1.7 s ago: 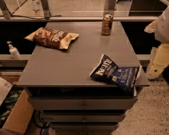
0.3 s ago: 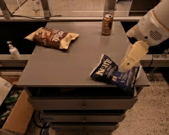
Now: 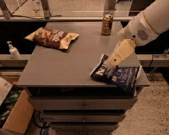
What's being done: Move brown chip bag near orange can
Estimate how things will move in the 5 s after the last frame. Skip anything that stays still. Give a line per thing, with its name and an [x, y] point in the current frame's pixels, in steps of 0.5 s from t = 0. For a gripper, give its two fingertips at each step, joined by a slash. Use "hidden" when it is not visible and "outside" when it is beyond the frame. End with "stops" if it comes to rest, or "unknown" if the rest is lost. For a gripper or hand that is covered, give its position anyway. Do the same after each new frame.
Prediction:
brown chip bag: [52, 38] [52, 38] [52, 38] [52, 38] [52, 38] [52, 38] [52, 38] [52, 38] [52, 38] [51, 38] [48, 38]
robot gripper: [108, 65]/[118, 34] [106, 66]/[117, 35] [100, 64]/[112, 36] [91, 61]/[106, 37] [83, 57]/[101, 38] [74, 52]/[92, 33] [65, 50]/[83, 31] [58, 50]/[75, 31] [54, 51]/[70, 32] [53, 50]/[67, 34] [53, 47]/[63, 37]

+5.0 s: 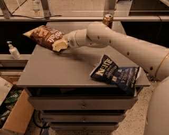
brown chip bag: [48, 38] [48, 38] [49, 40] [54, 40] [62, 42] [73, 44] [86, 43] [96, 41] [101, 40] [103, 38] [102, 37]
robot gripper: [53, 47]/[63, 37] [57, 45]/[61, 40] [61, 44]/[63, 41] [66, 43]/[68, 40] [75, 44]/[77, 41] [87, 46]/[89, 43] [100, 45]/[101, 42] [111, 42]/[112, 39] [115, 40]/[116, 37] [117, 38]/[118, 36] [117, 38]/[118, 35]

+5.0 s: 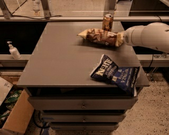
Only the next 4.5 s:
robot gripper: [117, 38]/[118, 35] [119, 35]/[120, 33] [117, 35]/[120, 32] [114, 37]/[118, 32] [110, 38]/[117, 31] [108, 41]/[119, 31] [106, 44]/[121, 30] [109, 46]/[128, 30] [123, 47]/[148, 30] [133, 47]/[160, 31]

